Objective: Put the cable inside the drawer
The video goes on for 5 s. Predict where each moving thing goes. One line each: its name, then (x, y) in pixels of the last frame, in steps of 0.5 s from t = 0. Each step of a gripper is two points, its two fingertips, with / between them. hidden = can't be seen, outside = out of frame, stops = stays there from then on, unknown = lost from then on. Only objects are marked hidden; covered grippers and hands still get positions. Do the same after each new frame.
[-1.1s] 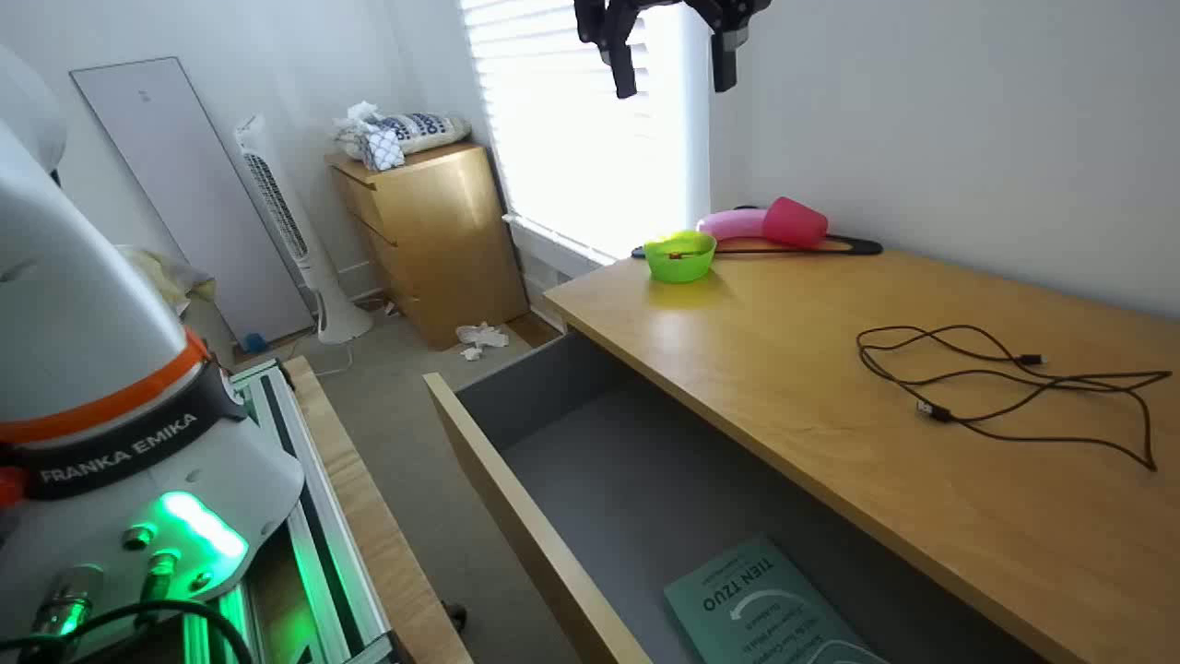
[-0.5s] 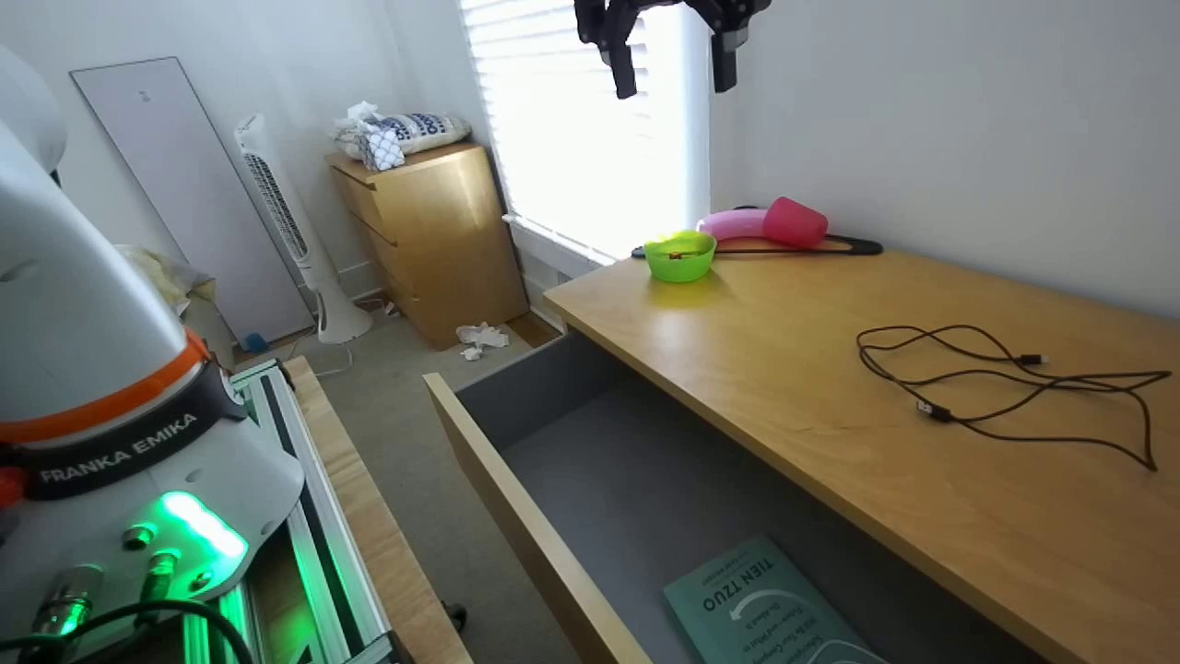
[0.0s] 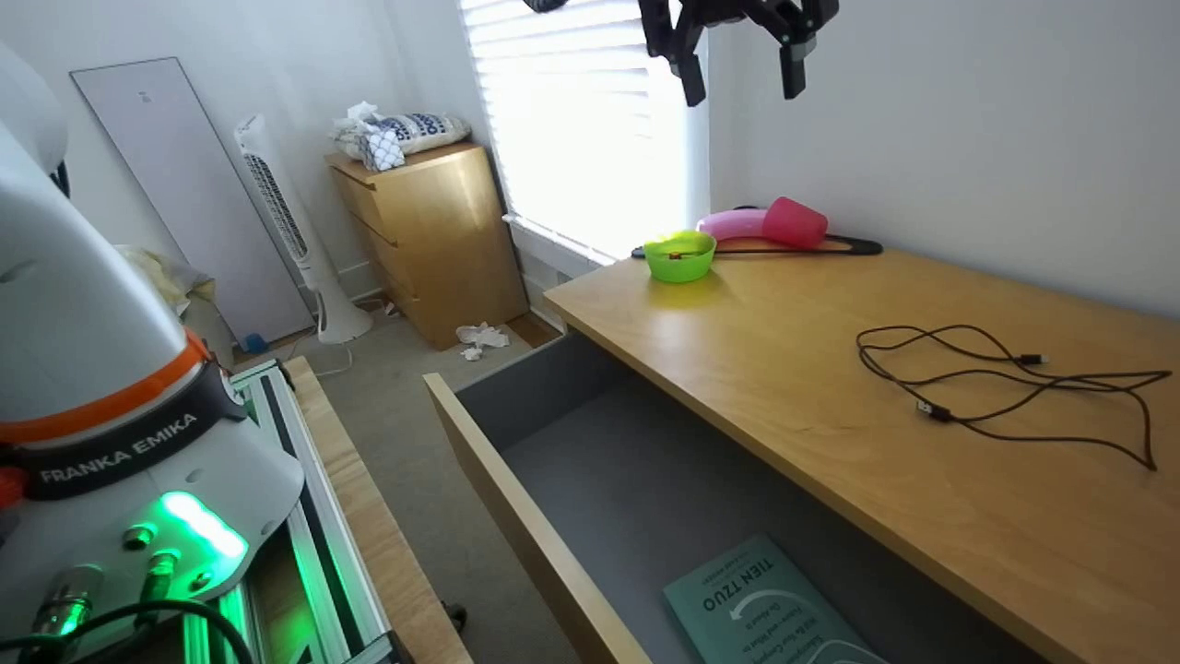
black cable: (1010, 386) (1010, 386) (1010, 386) (1010, 386) (1010, 386) (1010, 386) (1013, 386) (1025, 390) (962, 397) (835, 433) (709, 509)
black two-finger gripper: (695, 105)/(793, 98) (785, 182)/(879, 191) (821, 245)/(925, 254) (824, 270)/(924, 277) (825, 300)/(922, 309) (827, 331)/(919, 342) (848, 362)/(905, 369) (866, 364)/(875, 366) (804, 354)/(813, 358) (720, 330)/(730, 334) (655, 377)/(664, 383)

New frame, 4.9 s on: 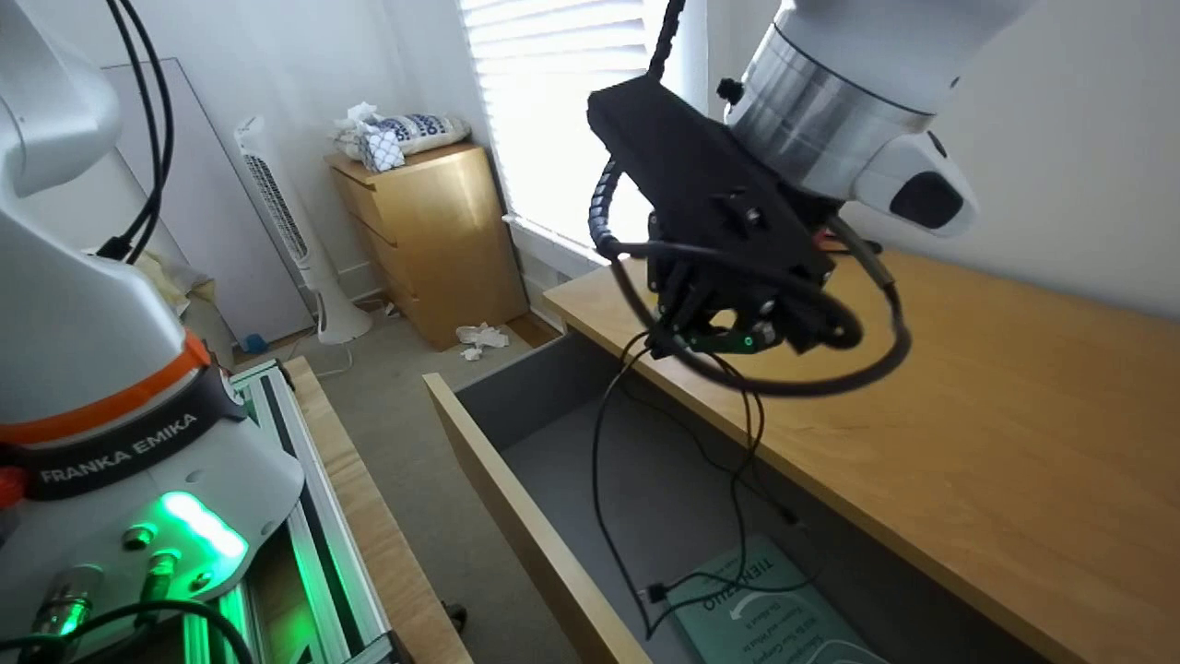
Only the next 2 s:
black cable: (697, 483) (744, 580) (756, 597) (766, 608) (770, 604)
black two-finger gripper: (651, 349)/(660, 354) (666, 454)/(676, 461) (706, 485)/(743, 525) (748, 511)/(814, 586) (825, 400)/(919, 477)

